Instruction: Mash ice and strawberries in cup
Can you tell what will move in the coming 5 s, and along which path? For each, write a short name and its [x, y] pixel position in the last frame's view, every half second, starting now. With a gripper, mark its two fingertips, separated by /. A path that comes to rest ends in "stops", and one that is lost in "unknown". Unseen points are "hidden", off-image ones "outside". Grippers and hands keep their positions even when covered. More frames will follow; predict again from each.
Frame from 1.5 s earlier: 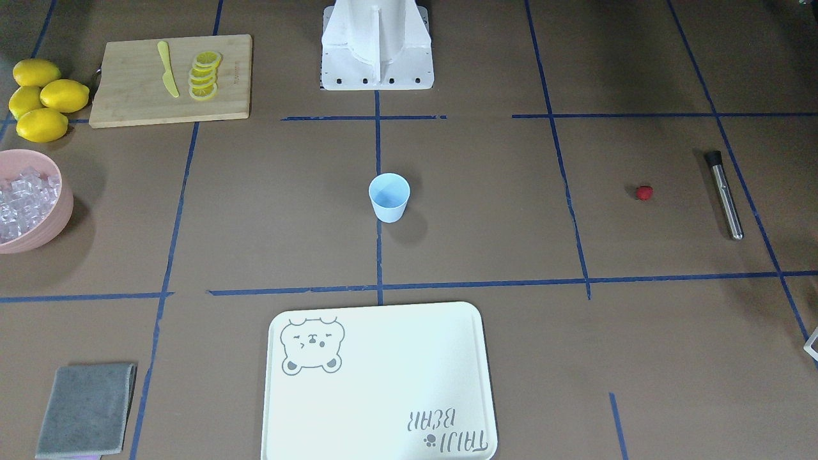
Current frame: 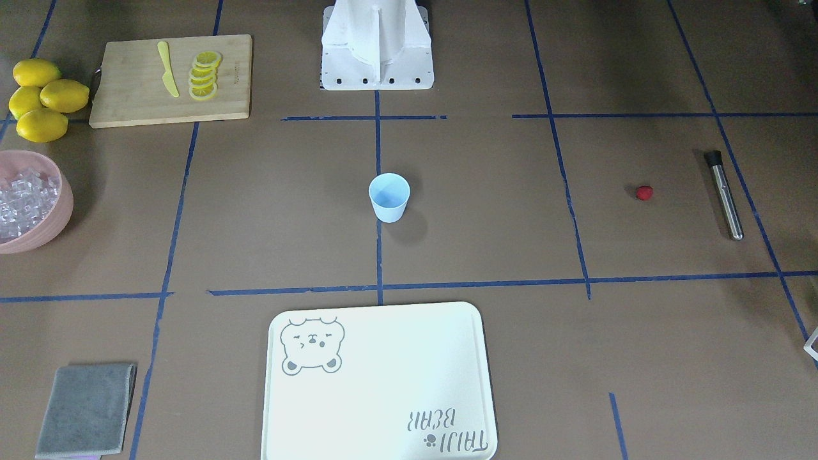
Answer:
robot's right gripper: outside outside outside [1, 189]/outside [5, 190]/outside [4, 191]/outside outside outside outside [130, 162]/[115, 165] [300, 167]/[287, 168]

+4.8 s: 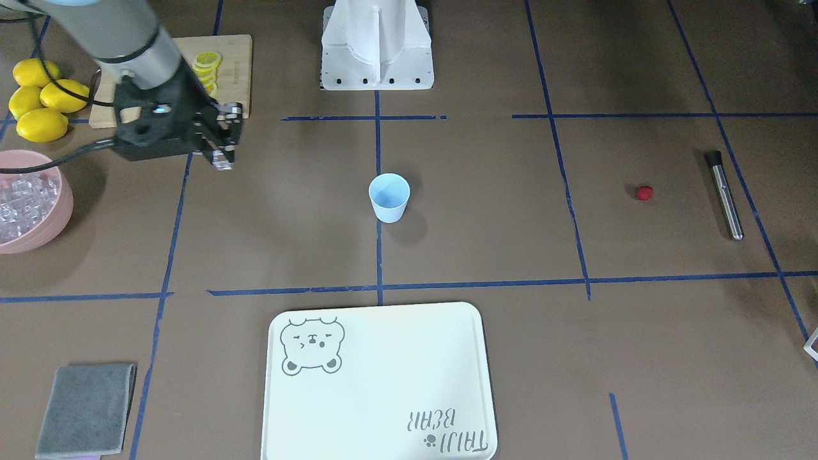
clear ice cube: [222, 161] [335, 177] [375, 183] [390, 185] hidden hidden hidden hidden hidden hidden hidden
robot's right gripper: [229, 159]/[215, 161] [349, 176]/[336, 177] [386, 182]/[374, 183] [398, 183]/[386, 184] [406, 182]/[374, 183] [408, 180]/[359, 182] [296, 183]/[241, 189] [142, 175]/[82, 185] [35, 171]/outside [19, 183]/outside [28, 187]/outside

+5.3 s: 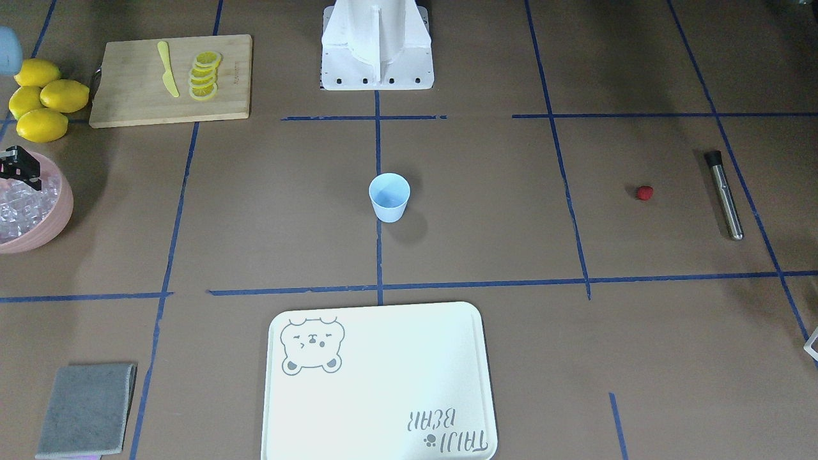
clear ice cube: [19, 188] [19, 188] [19, 188] [19, 188] [19, 188] [19, 188] [19, 188] [18, 183] [16, 174] [18, 165] [148, 169]
robot's right gripper: [39, 186]/outside [38, 186]/[3, 193] [43, 183]/[11, 190] [43, 182]/[13, 188] [43, 182]/[13, 188] [43, 184]/[13, 190] [41, 185]/[13, 190] [27, 187]/[13, 190] [11, 180]/outside [30, 162]/[14, 165] [170, 157]/[155, 160]

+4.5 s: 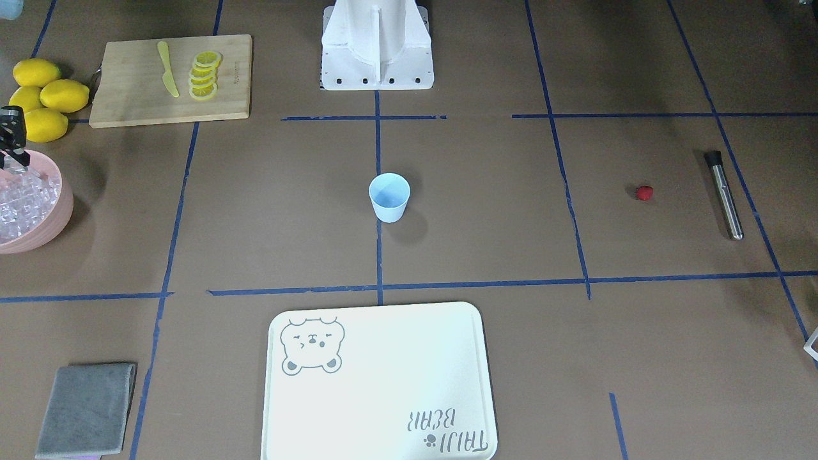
clear ice cube: [14, 165] [144, 168] [274, 172] [379, 177] [383, 188] [387, 199] stops
robot's right gripper: [28, 162]/[12, 165] [165, 157]/[150, 160] [324, 159]/[310, 160] [391, 178]/[378, 179] [400, 188]/[387, 188] [405, 184]/[375, 185] [401, 178]/[350, 179] [289, 172]/[231, 178] [115, 170]/[50, 180] [31, 182]/outside [14, 198]/outside

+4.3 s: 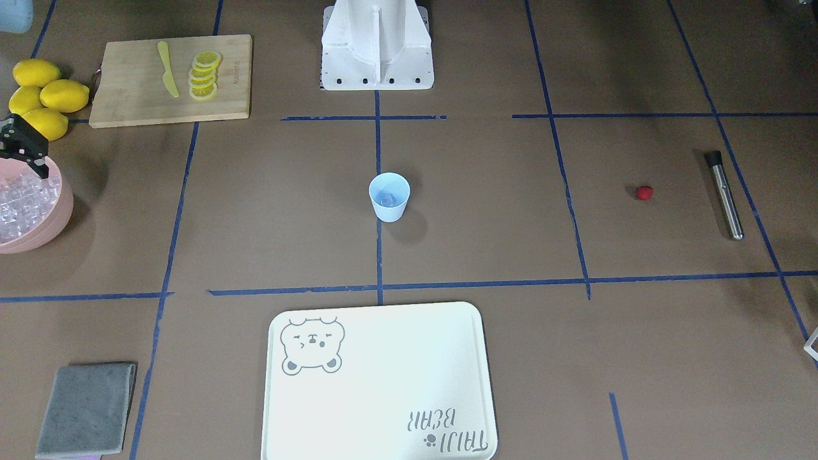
clear ice cube: [9, 212] [9, 212] [9, 212] [9, 212] [9, 212] [9, 212] [9, 212] hidden hidden hidden [137, 206]
robot's right gripper: [45, 175]/outside [17, 194]/outside [12, 204]/outside [16, 206]/outside [31, 205]/outside [29, 209]/outside [26, 210]/outside [23, 211]/outside [6, 210]/outside outside [87, 204]/[73, 208]

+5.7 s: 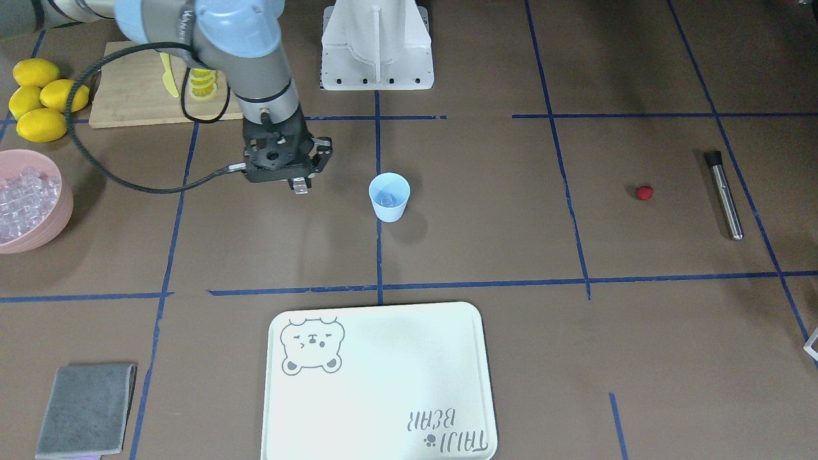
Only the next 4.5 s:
clear ice cube: [300, 187] [360, 184] [375, 182] [385, 180] [389, 183] [389, 190] [390, 196] stops
robot's left gripper: outside outside outside outside outside outside outside outside [809, 163]/[763, 157] [757, 173]/[713, 171]
robot's right gripper: [303, 186]/[291, 188] [369, 185]/[357, 186] [381, 180]/[369, 180] [390, 178]/[379, 179] [396, 179]/[385, 180] [409, 176]/[372, 179] [415, 173]/[368, 177] [386, 191]/[333, 195] [283, 210]/[223, 215] [189, 211]/[123, 219]

